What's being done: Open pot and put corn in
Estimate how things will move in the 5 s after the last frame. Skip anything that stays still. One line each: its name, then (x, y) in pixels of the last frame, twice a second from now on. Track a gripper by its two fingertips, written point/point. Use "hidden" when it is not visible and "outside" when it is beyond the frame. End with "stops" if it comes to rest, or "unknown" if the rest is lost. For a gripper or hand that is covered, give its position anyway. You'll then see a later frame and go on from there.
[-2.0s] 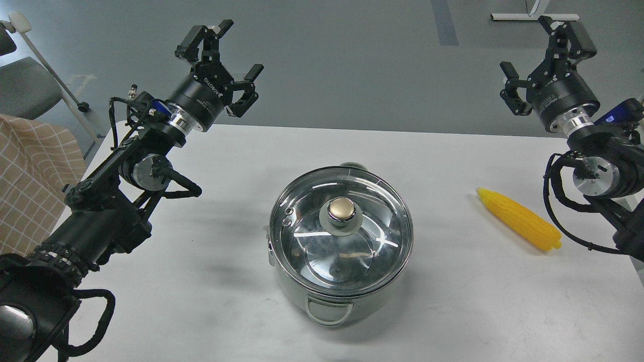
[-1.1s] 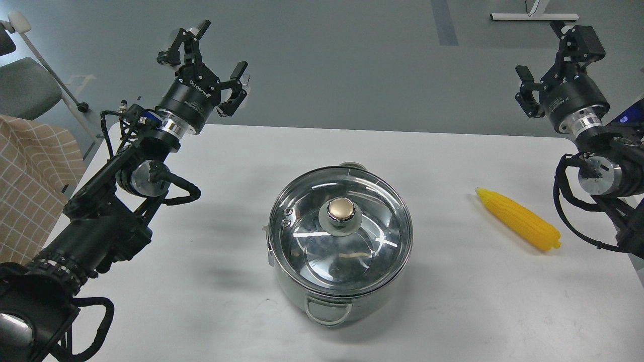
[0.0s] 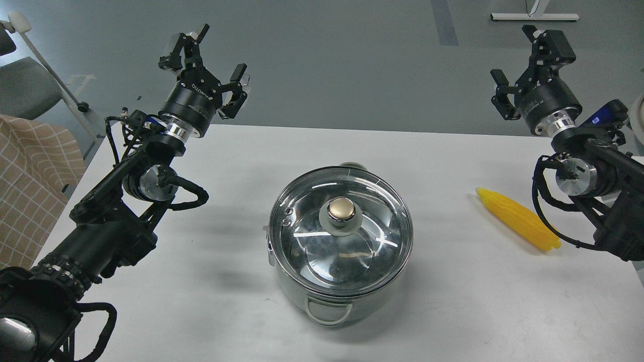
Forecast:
glass pot lid with gold knob: (341, 230) (341, 230) (341, 230) (341, 230) (341, 230) (341, 231) (342, 233) (336, 215) (283, 157) (173, 152) (151, 183)
robot's left gripper: (206, 25)/(241, 61) (298, 17)/(287, 31) (359, 181)/(339, 136) (363, 228)/(347, 182) (358, 225)/(340, 184) (357, 230)/(340, 192) (357, 223)/(346, 201) (359, 205)/(354, 195) (297, 129)/(291, 119) (175, 123)/(167, 116) (152, 162)/(143, 159)

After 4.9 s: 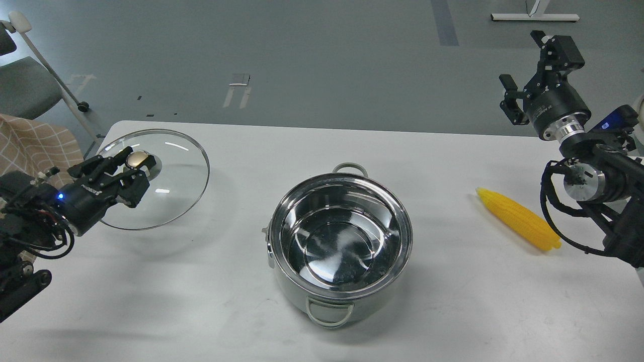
glass pot lid with gold knob: (150, 179) (155, 195) (159, 208) stops
yellow corn cob: (520, 219) (520, 219) (520, 219) (520, 219) (520, 219) (520, 219) (520, 219) (520, 218) (503, 155) (444, 176) (384, 200)
robot's left gripper: (149, 151)/(140, 147) (156, 177)/(145, 176) (161, 187)/(144, 186) (164, 186)/(131, 183) (123, 60)/(113, 84) outside/(163, 37) outside/(178, 33) outside/(178, 33) outside/(184, 33) outside/(185, 31) outside/(190, 31)
robot's right gripper: (536, 37)/(505, 77) (534, 44)/(504, 83) (533, 44)/(504, 84) (534, 44)/(505, 83) (526, 32)/(516, 70) (531, 152)/(564, 146) (519, 214)/(551, 197) (519, 221)/(519, 221) (500, 163)/(500, 163) (402, 141)/(402, 141) (348, 221)/(351, 208)

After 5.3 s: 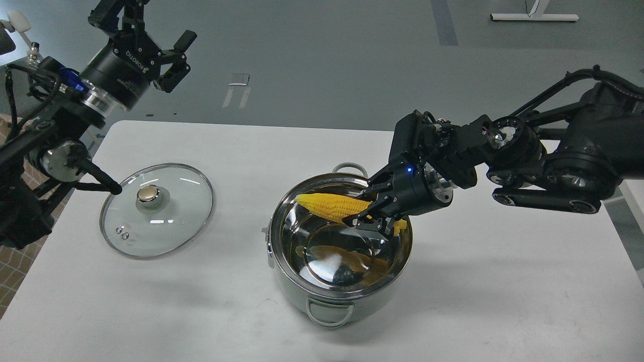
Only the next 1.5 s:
yellow corn cob: (351, 213) (345, 237) (343, 248) (343, 248)
robot's left gripper: outside/(189, 31) outside/(188, 32) outside/(191, 34) (178, 7)/(209, 48)
robot's right gripper: (353, 237)/(363, 201) (337, 224)/(353, 187) outside/(405, 4) outside

